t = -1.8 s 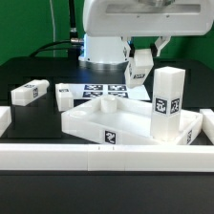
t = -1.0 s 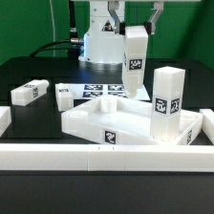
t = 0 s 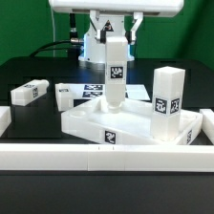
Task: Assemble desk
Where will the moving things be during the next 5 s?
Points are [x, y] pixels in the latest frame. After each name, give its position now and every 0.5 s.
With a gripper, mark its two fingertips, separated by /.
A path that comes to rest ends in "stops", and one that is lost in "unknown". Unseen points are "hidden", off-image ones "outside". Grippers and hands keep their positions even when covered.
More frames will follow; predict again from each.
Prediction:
white desk leg: [116, 74] [100, 69] [86, 72] [81, 74] [82, 75] [82, 78] [82, 81] [81, 84] [79, 86] [77, 86] [77, 86]
white desk leg: [167, 104] [167, 104] [167, 104] [167, 104] [167, 104] [167, 104] [167, 104] [169, 102] [172, 101] stops
gripper: [104, 41]/[123, 42] [87, 35]/[105, 37] [80, 39]/[98, 41] [71, 42]/[89, 44] [73, 43]/[91, 45] [72, 45]/[90, 47] [72, 50]/[90, 52] [72, 55]/[90, 58] [68, 55]/[95, 59] [59, 48]/[99, 55] [57, 41]/[98, 46]

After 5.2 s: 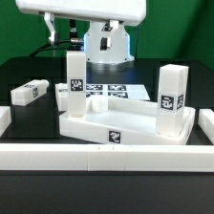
white desk leg: [77, 86] [77, 86] [77, 86] [78, 86] [78, 86] [82, 86] [85, 86] stops
white square desk top: [128, 120] [128, 120] [129, 120] [129, 120] [129, 120] [134, 120] [136, 120] stops
white desk leg: [172, 101] [172, 101] [172, 101] [172, 101] [173, 101] [178, 101] [184, 99] [186, 98] stops
gripper: [58, 43]/[99, 47] [60, 52]/[101, 51] [54, 60]/[95, 60] [67, 61]/[86, 61] [68, 61]/[86, 61] [72, 61]/[88, 62] [78, 62]/[89, 63] [77, 62]/[97, 65] [74, 65]/[109, 67] [71, 67]/[110, 66] [66, 68]/[105, 66]

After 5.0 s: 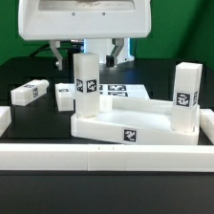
white desk leg: [87, 87] [86, 87] [86, 87] [87, 87] [90, 87] [93, 88] [94, 88] [95, 88] stops
white square desk top: [137, 120] [135, 120] [135, 120] [136, 120] [139, 119] [141, 119] stops
white desk leg: [186, 98] [184, 98] [184, 98] [185, 98] [189, 96] [193, 94] stops
gripper: [66, 68]/[105, 66] [71, 69]/[98, 67] [76, 69]/[93, 67] [77, 68]/[95, 68] [79, 68]/[95, 69] [83, 68]/[94, 70] [79, 68]/[102, 71] [77, 70]/[114, 71] [77, 72]/[117, 69] [76, 72]/[114, 69] [86, 71]/[103, 70]

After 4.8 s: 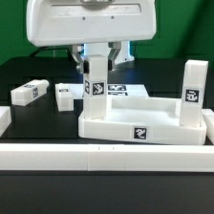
white desk leg: [96, 88] [96, 88] [95, 88] [97, 89] [100, 89] stops
white desk leg: [193, 94] [194, 94] [194, 92] [196, 91] stops
gripper: [83, 72]/[107, 70] [86, 71]/[103, 70] [85, 71]/[103, 71] [87, 71]/[102, 72] [93, 71]/[103, 73] [94, 70]/[104, 74] [86, 71]/[116, 74] [82, 73]/[120, 74] [82, 74]/[121, 73] [84, 75]/[113, 73] [90, 74]/[107, 73]

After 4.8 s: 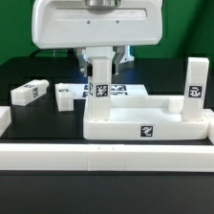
white desk leg: [99, 90] [99, 90] [99, 90] [99, 90] [98, 90] [98, 90] [98, 90] [98, 90] [98, 90] [98, 90] [90, 89]
white square desk top: [144, 117] [145, 117] [145, 117] [145, 117] [145, 118] [144, 118] [144, 118] [145, 118] [145, 118] [145, 118] [139, 120]
white desk leg: [195, 90] [196, 90] [197, 90] [197, 90] [197, 91] [197, 92] [197, 92] [197, 92] [197, 92] [197, 92] [189, 97]
gripper: [90, 74]/[107, 73] [90, 74]/[108, 74] [90, 74]/[106, 75] [92, 73]/[103, 75] [91, 73]/[104, 76] [83, 74]/[117, 77] [79, 76]/[119, 76] [77, 77]/[116, 75] [88, 76]/[105, 76] [88, 76]/[106, 76] [82, 75]/[98, 77]

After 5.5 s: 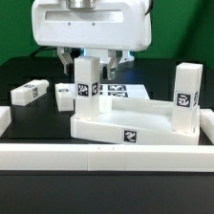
white desk leg: [87, 89] [87, 89] [87, 89] [87, 89] [87, 89] [87, 89] [87, 89] [87, 89] [88, 91] [85, 93] [82, 95]
white square desk top: [137, 120] [137, 120] [137, 120] [137, 120] [137, 120] [137, 120] [137, 120] [137, 120] [138, 121] [135, 122] [132, 122]
gripper: [74, 74]/[103, 77] [97, 56]/[127, 58] [100, 57]/[131, 59] [106, 64]/[133, 67] [115, 68]/[131, 72] [125, 72]/[132, 79] [134, 84]/[128, 93] [133, 96]/[128, 108] [130, 101]/[128, 107] [125, 103]/[125, 104] [105, 100]/[105, 101]

